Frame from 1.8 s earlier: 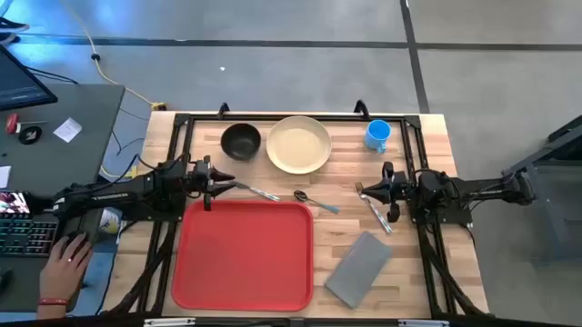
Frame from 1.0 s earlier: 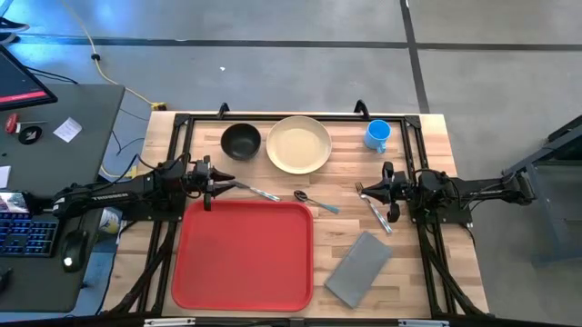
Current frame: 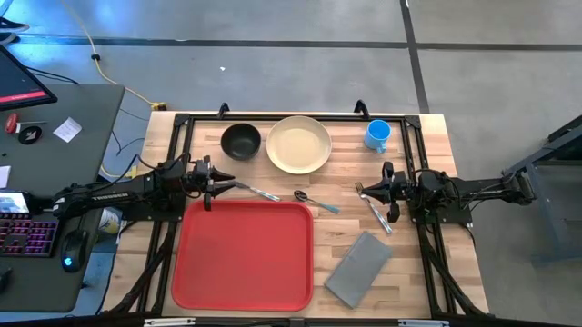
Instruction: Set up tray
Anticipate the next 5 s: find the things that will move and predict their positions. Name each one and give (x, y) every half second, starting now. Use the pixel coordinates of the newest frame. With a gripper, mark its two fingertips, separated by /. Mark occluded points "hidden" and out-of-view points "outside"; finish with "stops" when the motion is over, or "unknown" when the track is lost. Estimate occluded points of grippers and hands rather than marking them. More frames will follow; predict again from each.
robot's left gripper: (234, 177)/(235, 186) (234, 178)/(235, 186) (233, 168)/(235, 176) (225, 156)/(224, 165) (225, 154)/(225, 163) (232, 158)/(232, 168) (233, 163)/(232, 173) stops
robot's right gripper: (361, 191)/(361, 191) (361, 190)/(361, 190) (361, 187)/(361, 187) (364, 175)/(364, 175) (347, 164)/(348, 163) (312, 173)/(316, 164) (295, 173)/(298, 164) (298, 172)/(300, 164) (299, 175)/(300, 167) stops

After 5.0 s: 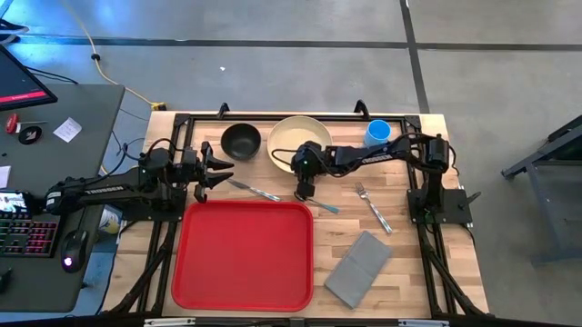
beige plate: (300, 144) (294, 159) (287, 173) (277, 194) (260, 225) (245, 241) (240, 243) (245, 244) (249, 247) (239, 250) (232, 251)
robot's left gripper: (234, 165)/(233, 175) (234, 165)/(234, 175) (231, 160)/(231, 170) (221, 161)/(221, 171) (220, 159)/(221, 169) (220, 159)/(220, 169) (221, 168)/(221, 177) (221, 172)/(221, 181) stops
robot's right gripper: (295, 175)/(296, 168) (297, 174)/(298, 167) (294, 174)/(294, 174) (289, 242)/(289, 241) (281, 268)/(281, 268) (260, 277)/(260, 277) (247, 279)/(247, 279) (255, 280)/(255, 280) (261, 285)/(261, 285) (248, 284)/(248, 284) (242, 287)/(242, 286)

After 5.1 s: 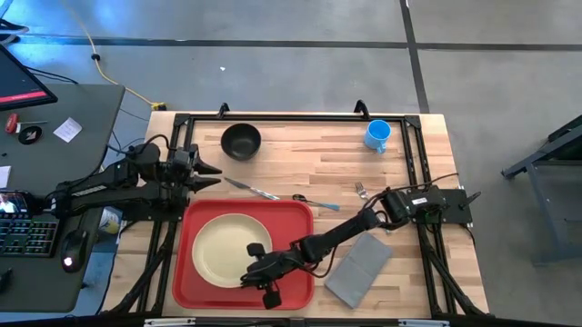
robot's left gripper: (221, 172)/(220, 181) (221, 174)/(220, 184) (221, 175)/(220, 184) (221, 165)/(222, 174) (223, 164)/(224, 173) (226, 157)/(228, 166) (242, 156)/(245, 165) (241, 146)/(246, 154) (241, 149)/(245, 157) (240, 148)/(244, 161) (242, 156)/(243, 158)
robot's right gripper: (241, 287)/(241, 286) (244, 290)/(241, 280) (255, 254)/(256, 243) (285, 249)/(288, 239) (290, 255)/(294, 244) (297, 242)/(299, 232) (303, 227)/(303, 217) (308, 224)/(307, 213) (322, 231)/(322, 221) (323, 209)/(324, 198) (325, 210)/(327, 199)

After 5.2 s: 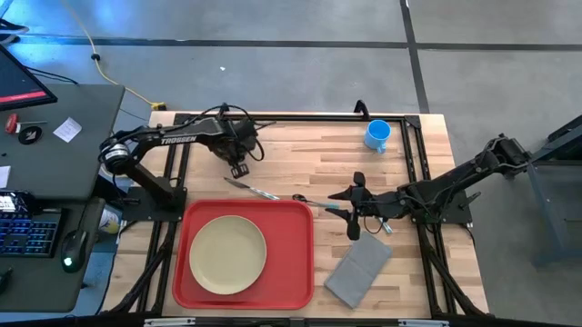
black bowl: (229, 141) (224, 175) (224, 227) (228, 243) (223, 251) stops
robot's left gripper: (239, 159)/(240, 162) (231, 200)/(231, 202) (224, 250)/(224, 252) (228, 267)/(228, 272) (225, 275)/(224, 281) (228, 274)/(227, 281) (227, 275)/(226, 284) (229, 261)/(227, 281) (231, 230)/(231, 250) (231, 193)/(232, 201) (232, 193)/(232, 194)
robot's right gripper: (325, 209)/(327, 198) (325, 209)/(327, 198) (324, 202)/(327, 192) (327, 215)/(329, 204) (328, 215)/(330, 205) (328, 215)/(330, 205) (323, 223)/(324, 212) (322, 224)/(323, 213) (319, 221)/(320, 211) (287, 235)/(287, 223) (302, 243)/(303, 231)

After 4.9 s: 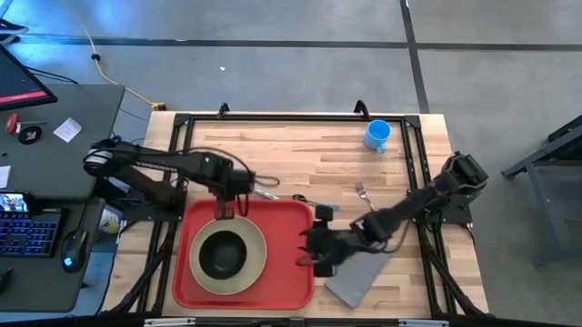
beige plate: (228, 254) (228, 254) (228, 254) (227, 258) (227, 261) (226, 264) stops
black bowl: (223, 255) (223, 255) (223, 255) (222, 258) (221, 261) (221, 264) stops
robot's left gripper: (232, 195)/(232, 196) (232, 196)/(232, 197) (234, 208)/(234, 209) (234, 215)/(233, 217) (232, 223)/(231, 226) (232, 220)/(231, 225) (244, 204)/(243, 212) (261, 203)/(260, 208) (263, 203)/(262, 206) (266, 198)/(266, 201) (266, 199)/(265, 204)
robot's right gripper: (299, 246)/(299, 234) (307, 240)/(309, 229) (307, 239)/(309, 227) (307, 238)/(309, 227) (308, 238)/(309, 227) (308, 238)/(309, 227) (309, 236)/(311, 225) (325, 225)/(330, 215) (342, 257)/(346, 248) (363, 273)/(369, 265) (382, 274)/(389, 267)

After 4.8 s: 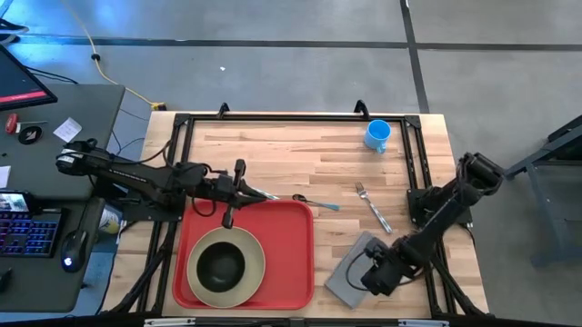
gray folded napkin: (358, 269) (358, 269) (358, 269) (358, 269) (355, 267) (346, 264) (337, 260) (312, 260) (288, 264) stops
robot's left gripper: (267, 197)/(266, 201) (266, 200)/(265, 204) (266, 201)/(265, 205) (266, 199)/(265, 203) (266, 199)/(265, 203) (266, 199)/(265, 203) (266, 199)/(265, 203) (251, 212)/(249, 216) (245, 219)/(243, 223) (242, 221)/(239, 225) (238, 220)/(236, 224)
robot's right gripper: (375, 275)/(382, 267) (393, 261)/(401, 254) (391, 268)/(391, 257) (393, 260)/(389, 250) (391, 256)/(388, 246) (382, 255)/(382, 254) (358, 250)/(358, 250) (309, 248)/(309, 248) (292, 257)/(292, 257) (271, 261)/(271, 261) (284, 246)/(284, 246)

